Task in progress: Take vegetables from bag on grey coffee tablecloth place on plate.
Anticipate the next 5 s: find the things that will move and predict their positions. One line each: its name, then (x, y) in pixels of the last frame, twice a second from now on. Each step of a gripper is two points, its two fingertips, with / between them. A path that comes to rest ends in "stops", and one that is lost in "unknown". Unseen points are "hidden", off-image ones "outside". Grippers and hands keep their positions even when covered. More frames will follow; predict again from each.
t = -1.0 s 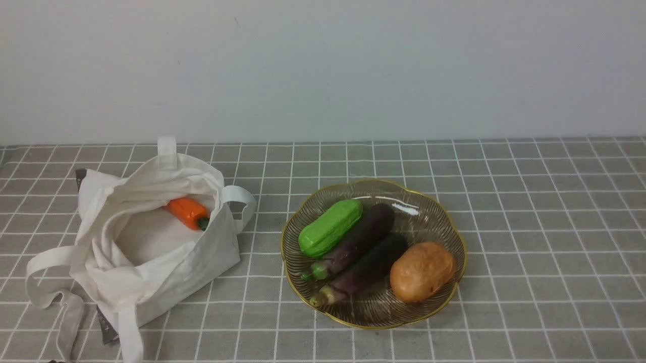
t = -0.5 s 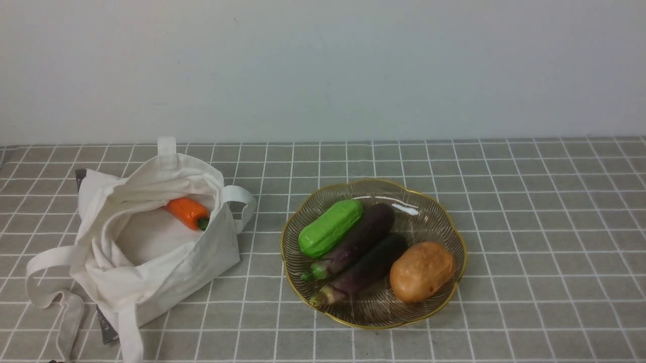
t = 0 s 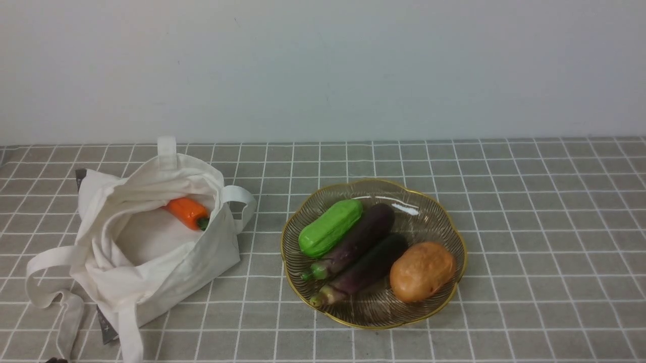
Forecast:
orange carrot with green leaves: (187, 212) (187, 212) (187, 212) (187, 212) (187, 212) (186, 214) (182, 215) (175, 236) (160, 256) (227, 249) (347, 231)
white cloth tote bag: (149, 245) (149, 245) (149, 245) (149, 245) (149, 245) (149, 246) (148, 248) (147, 256) (153, 259) stops
robot's left gripper: outside outside (134, 163)/(134, 163) (188, 184)/(188, 184) (175, 204)/(179, 202) (171, 221)/(204, 202) (177, 221)/(199, 210) (175, 227)/(199, 217) (149, 292)/(177, 284) (230, 240)/(256, 249) (354, 219)/(377, 233)

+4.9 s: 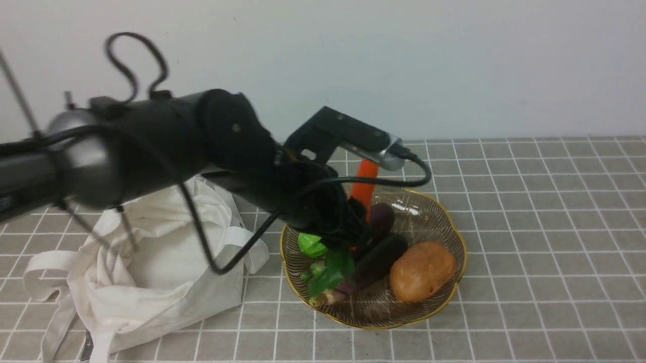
orange carrot with green leaves: (349, 227) (336, 248) (339, 249) (343, 250) stops
robot's left gripper: (345, 225)/(369, 239) (338, 231)/(367, 251) (300, 145)/(308, 149) (138, 22)/(138, 22) outside outside (35, 347)/(35, 347) outside stops

